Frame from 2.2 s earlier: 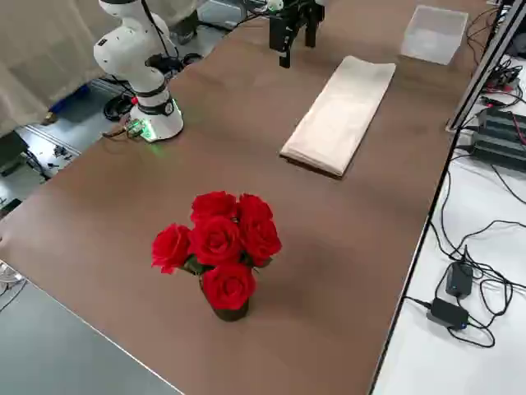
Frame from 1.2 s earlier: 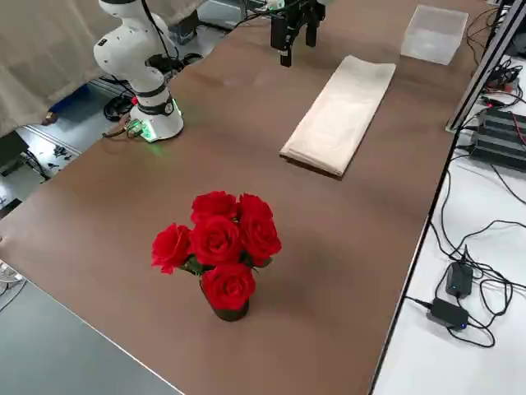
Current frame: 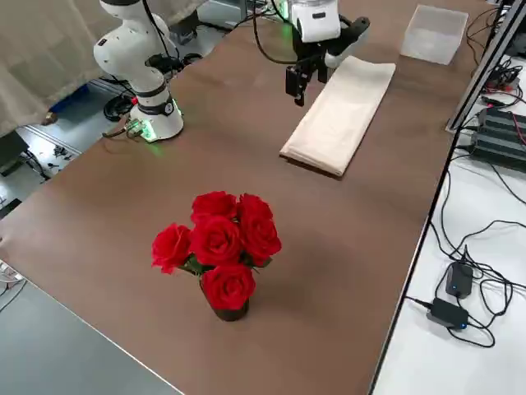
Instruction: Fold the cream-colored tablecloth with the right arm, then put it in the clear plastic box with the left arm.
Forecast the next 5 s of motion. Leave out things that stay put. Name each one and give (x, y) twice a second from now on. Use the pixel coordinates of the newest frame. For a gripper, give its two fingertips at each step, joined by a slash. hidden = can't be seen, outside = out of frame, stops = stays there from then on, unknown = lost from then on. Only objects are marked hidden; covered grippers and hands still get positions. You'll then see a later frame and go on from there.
robot's right gripper: (300, 103)/(321, 82) (303, 117)/(321, 93) (308, 134)/(324, 111) (304, 147)/(320, 125) (303, 149)/(319, 127) (300, 156)/(316, 135) (306, 157)/(321, 138) (303, 164)/(318, 145) (301, 167)/(315, 149) (302, 167)/(316, 149) (307, 165)/(320, 146)

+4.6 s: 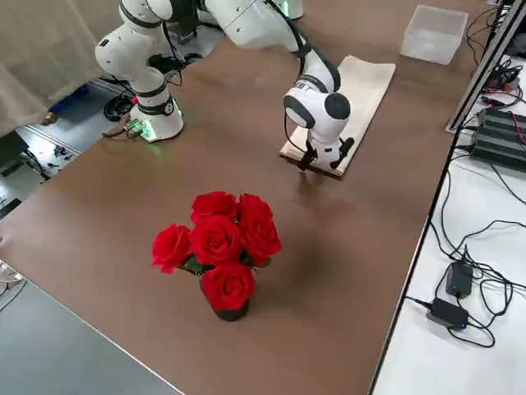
robot's right gripper: (303, 167)/(316, 149) (307, 165)/(320, 147) (309, 167)/(321, 149) (310, 165)/(322, 147) (310, 165)/(322, 149) (310, 165)/(320, 152) (310, 165)/(318, 154) (311, 165)/(318, 155) (313, 164)/(317, 158) (316, 161)/(317, 160) (319, 155)/(319, 155)

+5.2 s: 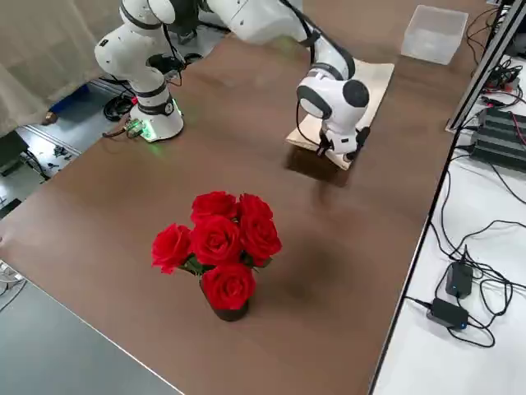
cream-colored tablecloth: (341, 113) (345, 109) (344, 105) (343, 102) (342, 95) (342, 87) (341, 83) (341, 82) (341, 84) stops
robot's right gripper: (321, 151)/(322, 150) (333, 133)/(334, 132) (333, 113)/(334, 112) (337, 94)/(338, 93) (340, 75)/(341, 75) (341, 59)/(342, 58) (343, 48)/(344, 47) (346, 42)/(347, 42) (345, 45)/(346, 45) (342, 50)/(343, 50) (341, 53)/(341, 53)

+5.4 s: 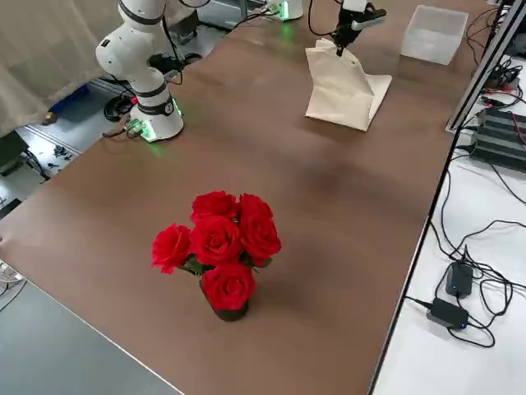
robot's left gripper: outside outside outside outside outside outside outside outside outside outside (379, 9)/(380, 6)
robot's right gripper: (339, 55)/(340, 55) (340, 53)/(341, 53) (346, 48)/(346, 47) (347, 50)/(348, 49) (352, 54)/(352, 53) (354, 56)/(355, 56) (353, 58)/(356, 55) (351, 58)/(360, 50) (349, 62)/(361, 52) (347, 70)/(359, 63) (349, 75)/(360, 68)

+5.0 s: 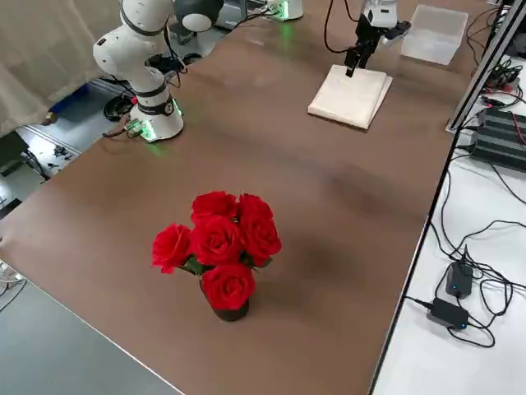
cream-colored tablecloth: (350, 96) (350, 96) (350, 96) (350, 96) (350, 96) (350, 96) (350, 96) (351, 92) (354, 83) (361, 64) (366, 57)
robot's left gripper: (379, 9)/(380, 6) (371, 47)/(373, 44) (370, 60)/(372, 59) (371, 72)/(372, 70) (370, 75)/(370, 74) (370, 80)/(370, 79) (371, 81)/(371, 81) (371, 82)/(371, 81) (376, 65)/(376, 65) (382, 47)/(383, 46) (383, 40)/(384, 39)
robot's right gripper: (349, 75)/(360, 68) (349, 82)/(360, 73) (345, 95)/(357, 84) (338, 110)/(351, 96) (337, 111)/(349, 96) (332, 113)/(343, 97) (321, 109)/(332, 94) (310, 101)/(323, 84) (301, 86)/(318, 66) (301, 84)/(318, 64) (308, 75)/(326, 55)

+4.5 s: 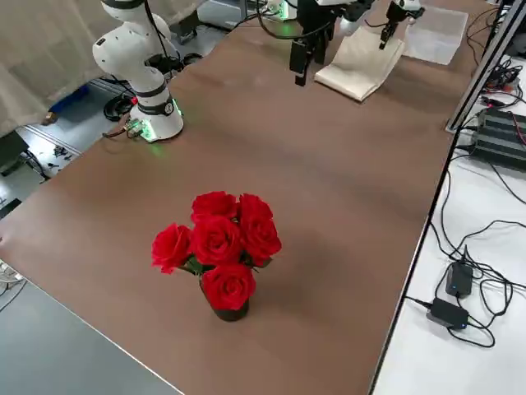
cream-colored tablecloth: (361, 64) (366, 57) (369, 53) (363, 57) (357, 61) (355, 65) stops
robot's left gripper: (382, 47)/(383, 46) (383, 40)/(384, 39) (386, 35)/(387, 34) (372, 46)/(373, 45) (365, 54)/(367, 52) (361, 60)/(364, 57) (356, 61)/(365, 53) (370, 46)/(379, 38) (376, 40)/(384, 37) (377, 43)/(381, 43) (371, 53)/(374, 53)
robot's right gripper: (301, 84)/(318, 64) (308, 75)/(326, 55) (310, 80)/(327, 60) (300, 69)/(319, 50) (288, 66)/(308, 48) stops

